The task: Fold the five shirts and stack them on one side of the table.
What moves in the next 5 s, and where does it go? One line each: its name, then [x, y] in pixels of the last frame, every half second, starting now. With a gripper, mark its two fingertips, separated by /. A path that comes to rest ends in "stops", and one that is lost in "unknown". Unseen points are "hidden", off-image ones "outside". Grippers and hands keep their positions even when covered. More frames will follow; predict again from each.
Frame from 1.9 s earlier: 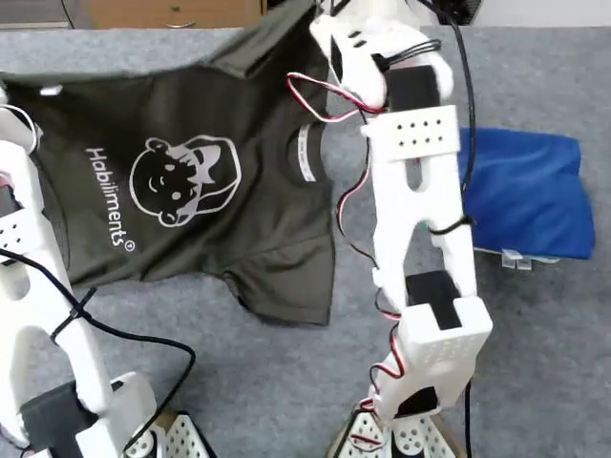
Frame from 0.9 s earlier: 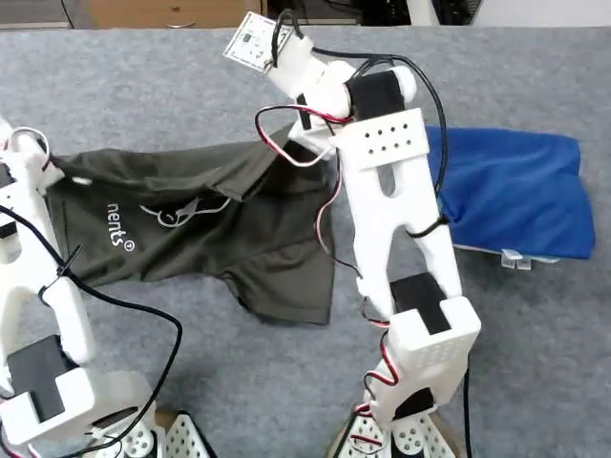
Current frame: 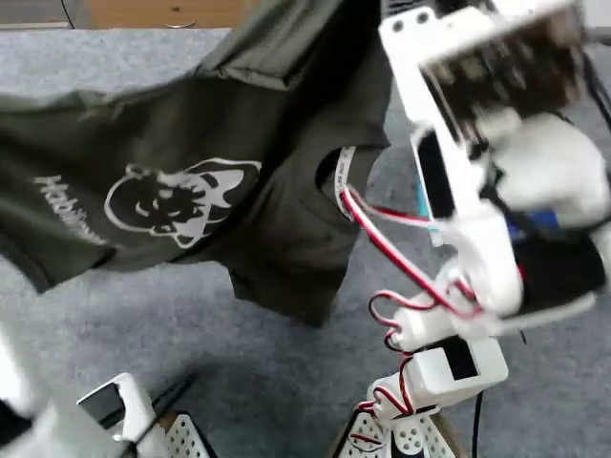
dark olive green T-shirt: [215, 167] [222, 184] [228, 201] [233, 212] [227, 200] [215, 185] [204, 167] [201, 159] [211, 186] [219, 198] [224, 205]
left gripper: outside outside outside outside outside [11, 143]/[5, 137] [17, 102]/[11, 96] [27, 76]/[21, 70] [50, 131]/[45, 125] [70, 180]/[65, 176] [84, 221]/[79, 218]
right gripper: outside outside outside outside outside outside outside outside [296, 86]/[303, 81] [318, 109]/[325, 104] [343, 146]/[350, 143]

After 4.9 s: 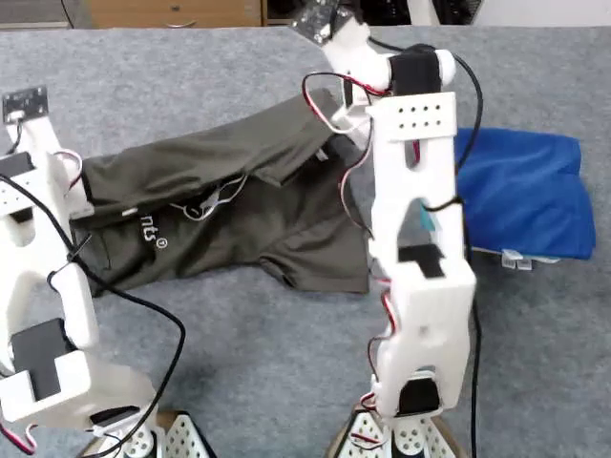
dark olive green T-shirt: [224, 204] [223, 209] [221, 211] [221, 211] [221, 211] [221, 211] [221, 211] [221, 211] [218, 211] stops
left gripper: [84, 216]/[79, 212] [82, 244]/[77, 240] [82, 261]/[77, 258] [88, 269]/[77, 268] [74, 273]/[51, 277] [32, 261]/[10, 270] [58, 230]/[42, 235] [84, 198]/[74, 200] [64, 179]/[55, 182] [50, 158]/[41, 162] [94, 238]/[86, 242]
right gripper: [340, 132]/[347, 128] [355, 205]/[362, 201] [365, 258]/[371, 254] [364, 277]/[377, 269] [365, 277]/[388, 263] [374, 246]/[395, 233] [342, 206]/[357, 198] [311, 166]/[319, 163] [326, 149]/[333, 146] [347, 141]/[355, 137] [340, 175]/[347, 171]

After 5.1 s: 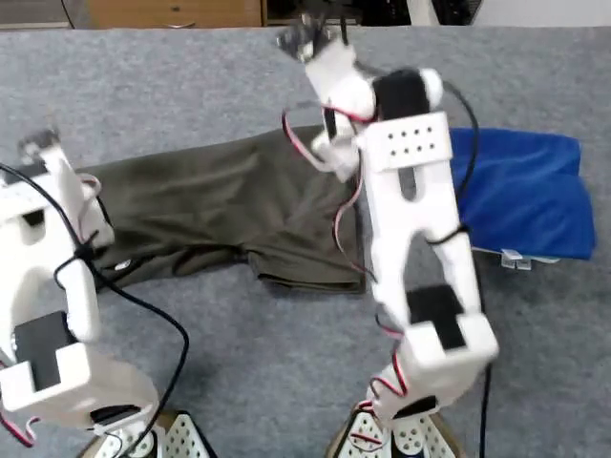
left gripper: [103, 254]/[95, 258] [63, 290]/[55, 294] [25, 290]/[17, 294] [57, 292]/[49, 296] [89, 294]/[81, 298] [95, 308]/[88, 312] [95, 324]/[88, 328] [95, 330]/[88, 335] stops
right gripper: [338, 181]/[346, 177] [338, 252]/[346, 248] [340, 252]/[347, 248] [360, 260]/[368, 255] [380, 268]/[388, 262] [362, 286]/[367, 271] [335, 307]/[335, 281] [323, 310]/[322, 281] [322, 303]/[320, 276] [320, 296]/[318, 271] [320, 292]/[319, 275]

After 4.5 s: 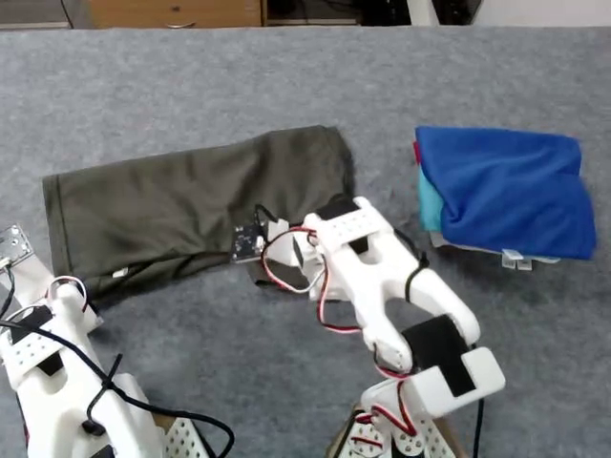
dark olive green T-shirt: [212, 212] [212, 212] [212, 212] [212, 212] [203, 207] [197, 203] stops
left gripper: [95, 330]/[88, 335] [95, 330]/[88, 335] [95, 330]/[88, 335] [95, 330]/[88, 335] [95, 330]/[88, 335] [95, 330]/[88, 335] [95, 330]/[88, 335] [77, 283]/[61, 290] [64, 245]/[42, 252] [69, 236]/[53, 242] [74, 228]/[64, 233]
right gripper: [320, 296]/[318, 271] [320, 292]/[319, 275] [320, 288]/[319, 278] [320, 282]/[320, 276] [313, 234]/[313, 227] [295, 185]/[295, 178] [294, 181]/[292, 162] [335, 180]/[344, 164] [366, 181]/[384, 168] [357, 188]/[373, 176] [349, 196]/[363, 184]

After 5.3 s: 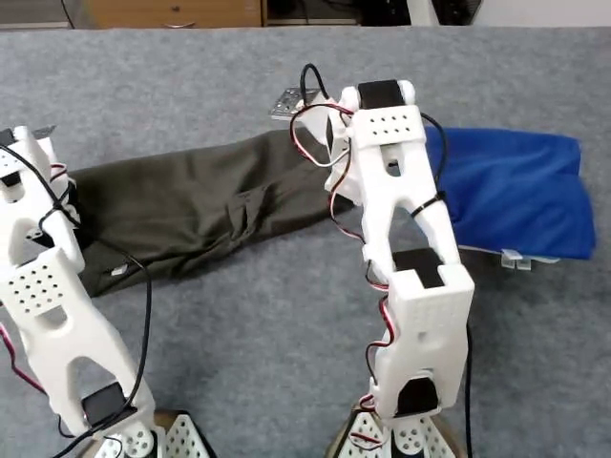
dark olive green T-shirt: [200, 202] [228, 194] [256, 186] [275, 180] [280, 177] [283, 176] stops
left gripper: [76, 223]/[71, 227] [159, 206]/[153, 208] [242, 190]/[236, 190] [301, 172]/[289, 173] [322, 154]/[299, 159] [268, 142]/[242, 150] [139, 149]/[121, 156] [151, 181]/[139, 187] stops
right gripper: [344, 200]/[357, 189] [393, 164]/[410, 158] [443, 128]/[463, 127] [473, 107]/[495, 109] [474, 108]/[496, 110] [411, 117]/[430, 115] [281, 140]/[295, 132] [285, 164]/[294, 159] [344, 166]/[352, 161] [342, 166]/[351, 161] [349, 187]/[358, 182]

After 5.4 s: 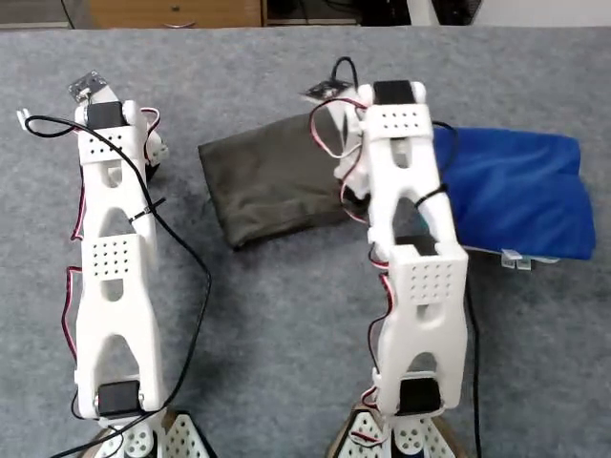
dark olive green T-shirt: [285, 177] [285, 177] [285, 177] [285, 177] [285, 177] [285, 177] [285, 176] [287, 174] [293, 167] [330, 136] [370, 103]
left gripper: [151, 181]/[139, 187] [172, 137]/[156, 144] [184, 144]/[161, 151] [195, 150]/[166, 159] [207, 156]/[172, 166] [219, 158]/[178, 174] [227, 160]/[193, 187] [220, 164]/[203, 176] [226, 155]/[219, 159] [262, 123]/[255, 127] [293, 99]/[286, 103]
right gripper: [357, 208]/[366, 203] [372, 172]/[384, 165] [375, 188]/[390, 179] [377, 204]/[397, 192] [380, 219]/[403, 206] [339, 216]/[378, 216] [319, 204]/[361, 208] [328, 198]/[348, 200] [336, 179]/[344, 179] [371, 140]/[379, 140] [416, 118]/[424, 119]

